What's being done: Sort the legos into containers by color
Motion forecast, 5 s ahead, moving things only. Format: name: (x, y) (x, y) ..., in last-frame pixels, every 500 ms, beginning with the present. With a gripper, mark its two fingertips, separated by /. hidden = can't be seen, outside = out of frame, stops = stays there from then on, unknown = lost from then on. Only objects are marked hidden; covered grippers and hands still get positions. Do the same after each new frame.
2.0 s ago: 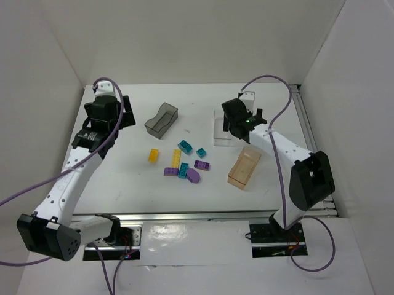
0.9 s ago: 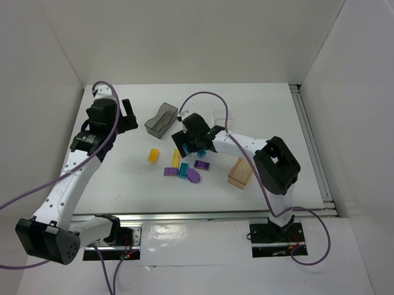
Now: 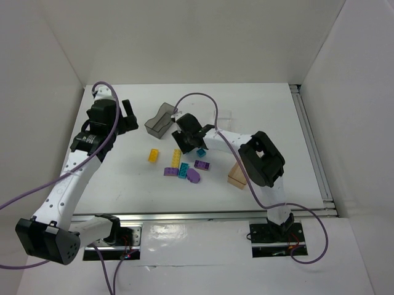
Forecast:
small square teal brick: (201, 152) (201, 152) (201, 152) (201, 152) (201, 152) (201, 152) hidden hidden (220, 140) hidden (222, 136)
robot's right gripper: (182, 149)/(190, 144) (186, 142)/(192, 139) (224, 114)/(231, 115) (220, 121)/(229, 122) (210, 119)/(227, 119) (194, 151)/(211, 144) (194, 156)/(207, 150) (199, 142)/(206, 140) (216, 121)/(231, 122) (189, 134)/(205, 130) (177, 164)/(190, 160)

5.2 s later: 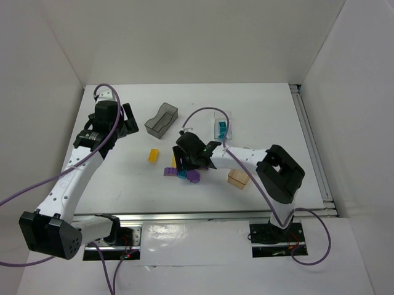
long teal brick: (183, 170) (184, 170) (188, 162) (207, 134) (222, 127) stops
rectangular purple brick: (202, 165) hidden (202, 165) (202, 165) (202, 165) (202, 165) (202, 165) (202, 165) hidden hidden (243, 168)
oval purple brick: (193, 176) (195, 177) (197, 178) (198, 178) (198, 178) (198, 178) (198, 178) (198, 179) stops
robot's left gripper: (112, 130)/(133, 124) (112, 130)/(133, 124) (112, 130)/(133, 125) (112, 133)/(134, 127) (115, 133)/(136, 128) (116, 134)/(137, 129) stops
robot's right gripper: (178, 168)/(191, 165) (178, 170)/(190, 168) (182, 164)/(189, 163) (205, 127)/(212, 128) (220, 121)/(227, 122) (208, 125)/(223, 126) (190, 163)/(205, 156) (195, 169)/(208, 162) (205, 164)/(211, 161) (241, 154)/(248, 156) (223, 155)/(241, 157)

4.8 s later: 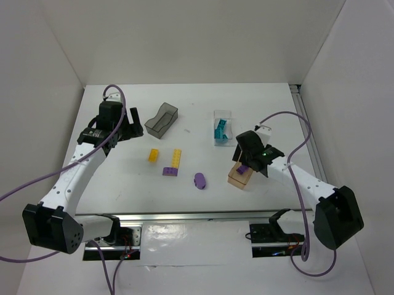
oval purple brick: (199, 181) (199, 181) (199, 181) hidden (245, 170) hidden hidden (245, 168) hidden hidden hidden
long yellow brick: (177, 158) (177, 158) (177, 158) (177, 158) (177, 158) (177, 158) hidden (177, 158) (179, 147) (164, 117) (163, 117)
robot's left gripper: (119, 133)/(140, 129) (119, 133)/(140, 129) (119, 134)/(140, 130) (119, 134)/(140, 130) (119, 134)/(140, 130) (120, 135)/(140, 130) (119, 135)/(140, 131) (118, 135)/(139, 130) (116, 132)/(137, 126) (112, 129)/(133, 120) (111, 130)/(132, 121)
robot's right gripper: (239, 156)/(255, 161) (192, 169)/(211, 164) (190, 181)/(206, 176) (201, 171)/(211, 169) (238, 156)/(250, 159) (207, 151)/(224, 149) (166, 170)/(182, 162) (170, 161)/(183, 159) (177, 149)/(183, 149) (156, 109)/(163, 110) (159, 113)/(165, 114)

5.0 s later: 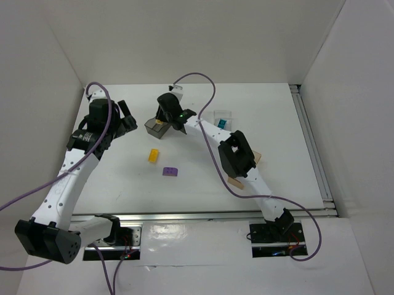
short yellow brick: (153, 155) (153, 155) (153, 155) (153, 155) (155, 154) hidden (163, 122) hidden (164, 122) stops
robot's left gripper: (112, 130)/(132, 121) (118, 132)/(138, 126) (142, 150)/(161, 148) (145, 155)/(162, 154) (152, 157)/(158, 157) (152, 126)/(158, 126) (150, 118)/(167, 118) (154, 147)/(172, 147) (131, 138)/(149, 131) (112, 142)/(130, 133) (114, 142)/(132, 133)
robot's right gripper: (158, 113)/(164, 114) (159, 109)/(174, 112) (207, 119)/(225, 123) (221, 132)/(239, 136) (224, 136)/(242, 141) (228, 136)/(245, 141) (237, 135)/(254, 141) (235, 141)/(253, 146) (181, 180)/(196, 168) (167, 175)/(178, 163) (182, 162)/(188, 158)

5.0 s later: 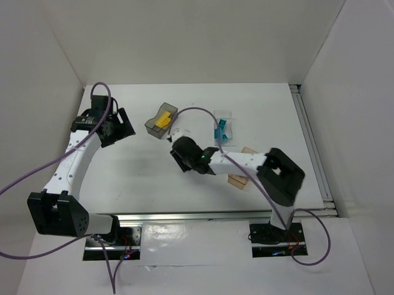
curved purple brick: hidden hidden hidden hidden hidden (269, 179) (269, 179) (268, 178) hidden (243, 156) (247, 160)
robot's left gripper: (114, 142)/(132, 134) (118, 143)/(136, 135) (120, 142)/(138, 135) stops
robot's right gripper: (182, 162)/(188, 158) (234, 153)/(241, 154) (235, 160)/(248, 164) (244, 152)/(259, 158) (240, 156)/(254, 161) (263, 163)/(273, 172) (269, 172)/(279, 183) (261, 173)/(271, 181) (263, 157)/(269, 161) (242, 150)/(248, 153) (242, 148)/(256, 154)

